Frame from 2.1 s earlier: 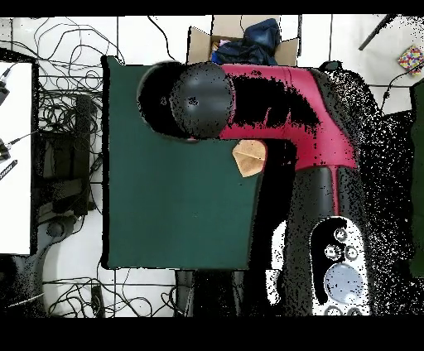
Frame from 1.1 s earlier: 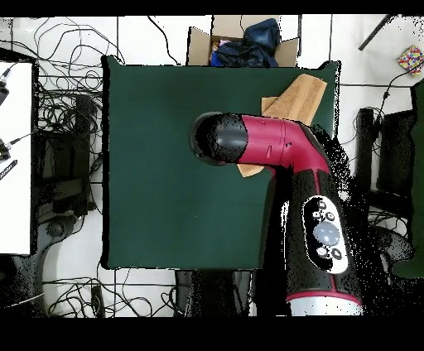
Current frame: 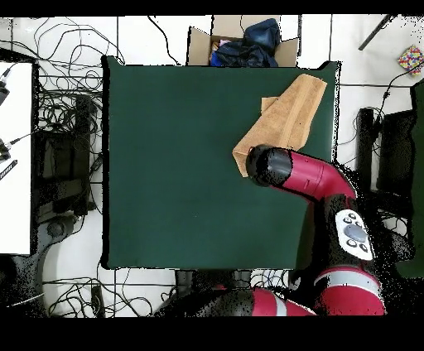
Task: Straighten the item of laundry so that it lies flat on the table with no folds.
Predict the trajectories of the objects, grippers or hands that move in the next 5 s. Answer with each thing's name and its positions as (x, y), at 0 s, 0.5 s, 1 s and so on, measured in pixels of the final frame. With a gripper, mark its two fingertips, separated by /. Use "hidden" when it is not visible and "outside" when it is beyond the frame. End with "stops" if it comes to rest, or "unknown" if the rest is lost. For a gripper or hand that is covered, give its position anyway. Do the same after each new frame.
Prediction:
gripper: (266, 155)/(266, 155) (261, 159)/(261, 159) (247, 150)/(247, 150) (245, 149)/(245, 149) (247, 148)/(247, 148) (247, 152)/(247, 152) (241, 166)/(241, 166) (238, 173)/(238, 173) (236, 178)/(236, 178) (238, 172)/(238, 172) (238, 172)/(245, 173)

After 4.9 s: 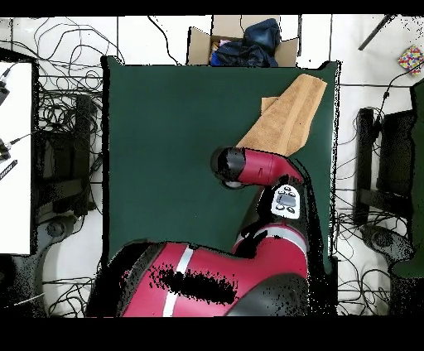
gripper: (237, 172)/(246, 173) (241, 173)/(252, 175) (240, 173)/(251, 174) (241, 173)/(251, 175) (240, 173)/(251, 175) (242, 173)/(248, 174) (244, 173)/(244, 173) (243, 173)/(248, 174) (240, 175)/(251, 177) (231, 183)/(242, 185) (230, 184)/(241, 186)

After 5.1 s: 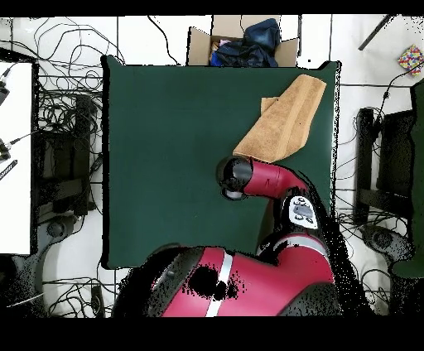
gripper: (230, 184)/(241, 186) (229, 185)/(240, 186) (226, 182)/(237, 183) (222, 178)/(233, 178) (223, 179)/(234, 179) (228, 180)/(238, 180) (237, 178)/(248, 178) (239, 177)/(250, 178) (239, 177)/(250, 178) (242, 177)/(242, 177) (242, 177)/(242, 177)

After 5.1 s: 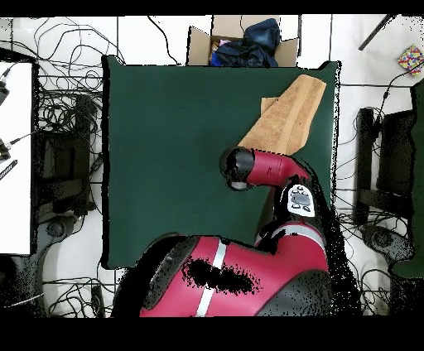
tan towel: (282, 126) (282, 126) (281, 127) (269, 138) (244, 165) (231, 187) (238, 197) (243, 194) (240, 185) (241, 178) (218, 164)
gripper: (242, 177)/(242, 177) (242, 177)/(242, 177) (243, 178)/(243, 178) (228, 180)/(228, 180) (211, 203)/(211, 203) (216, 223)/(216, 223) (236, 223)/(236, 223) (255, 232)/(255, 232) (269, 224)/(269, 224) (255, 178)/(255, 178) (256, 160)/(256, 160)

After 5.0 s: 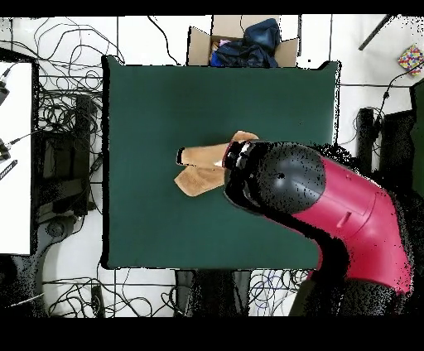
gripper: (256, 160)/(256, 160) (266, 163)/(266, 163) (278, 155)/(278, 155) (272, 154)/(272, 154) (272, 154)/(272, 154) (264, 150)/(264, 150) (254, 128)/(254, 128) (255, 101)/(255, 101) (248, 94)/(248, 94) (251, 94)/(251, 94) (258, 98)/(258, 98)

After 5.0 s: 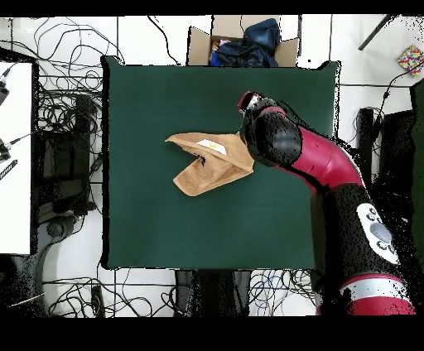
gripper: (258, 98)/(258, 98) (250, 98)/(250, 98) (230, 95)/(230, 95) (200, 94)/(200, 94) (186, 94)/(186, 94) (200, 101)/(200, 101) (204, 111)/(204, 111) (217, 118)/(217, 118) (233, 132)/(233, 132) (239, 117)/(239, 117) (237, 114)/(237, 114)

